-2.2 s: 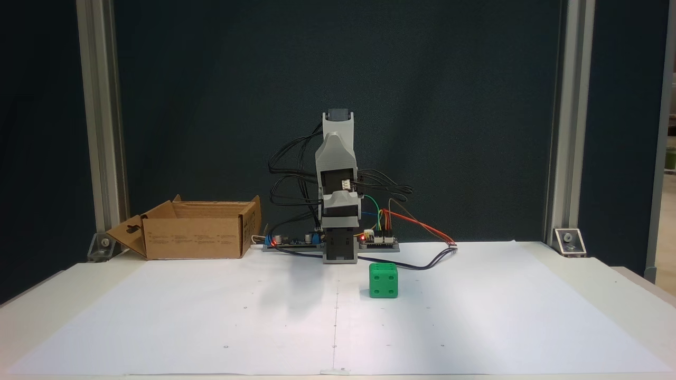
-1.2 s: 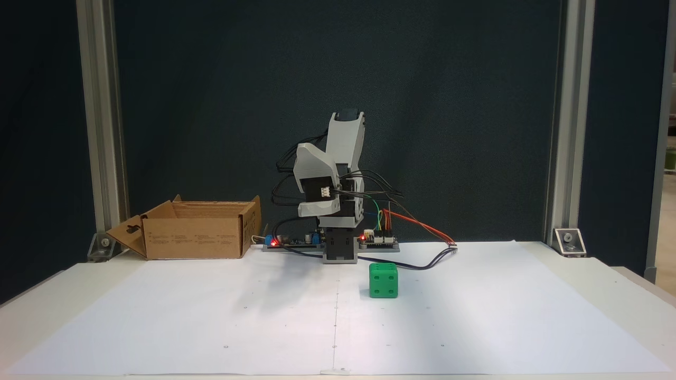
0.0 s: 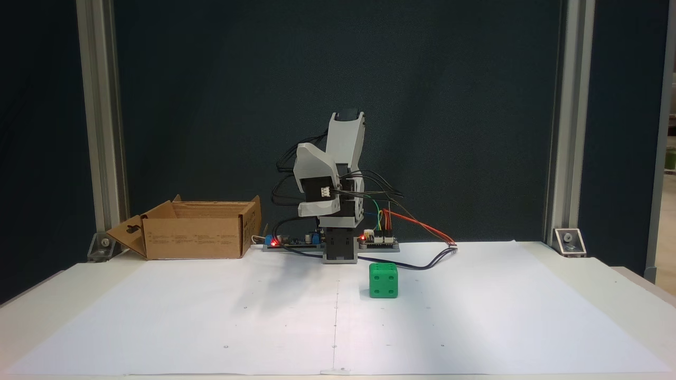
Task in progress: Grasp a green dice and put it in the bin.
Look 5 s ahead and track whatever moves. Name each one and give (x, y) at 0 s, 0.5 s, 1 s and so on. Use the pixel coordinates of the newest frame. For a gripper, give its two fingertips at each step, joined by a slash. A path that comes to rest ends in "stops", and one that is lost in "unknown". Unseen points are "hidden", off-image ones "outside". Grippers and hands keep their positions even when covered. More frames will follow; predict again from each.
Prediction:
grey robot gripper: (301, 147)/(303, 208) (304, 147)/(306, 209) (308, 160)/(318, 217) (335, 180)/(339, 213) (358, 190)/(355, 198) (369, 195)/(366, 195) (383, 204)/(378, 203) (387, 222)/(381, 219) (379, 232)/(374, 229) (373, 238)/(369, 234) (373, 240)/(368, 240)

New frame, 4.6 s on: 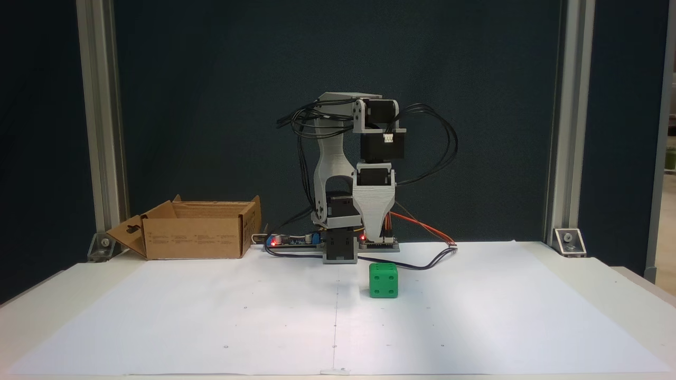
green dice: (383, 281) (383, 281) (383, 281) (383, 281) (383, 281) (383, 281) (383, 281) (383, 280) (381, 272) (363, 237) (281, 187)
grey robot gripper: (373, 239)/(369, 235) (373, 241)/(368, 241) (373, 246)/(369, 243) (378, 262)/(372, 256) (383, 278)/(376, 268) (383, 290)/(376, 278) (381, 295)/(375, 282) (380, 296)/(375, 283) (380, 287)/(375, 277) (358, 248)/(364, 242) (265, 189)/(290, 197)

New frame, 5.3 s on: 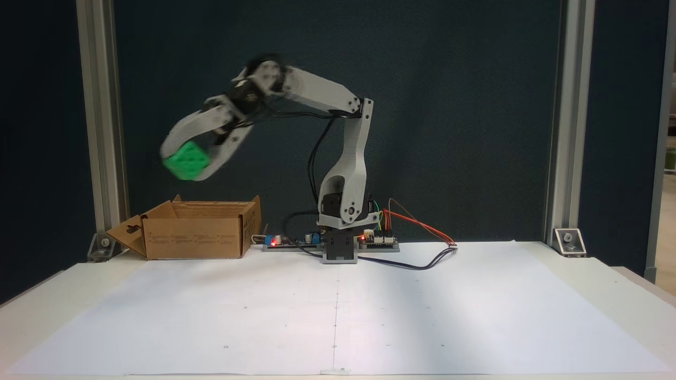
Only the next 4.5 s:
green dice: (187, 160) (197, 177) (207, 194) (214, 208) hidden hidden hidden hidden hidden hidden
grey robot gripper: (164, 156)/(198, 178) (176, 174)/(209, 189) (188, 192)/(220, 200) (191, 202)/(223, 208) (158, 179)/(195, 201) (173, 159)/(207, 195) (259, 141)/(282, 190) (327, 139)/(339, 198) (320, 184)/(333, 239) (323, 172)/(332, 228)

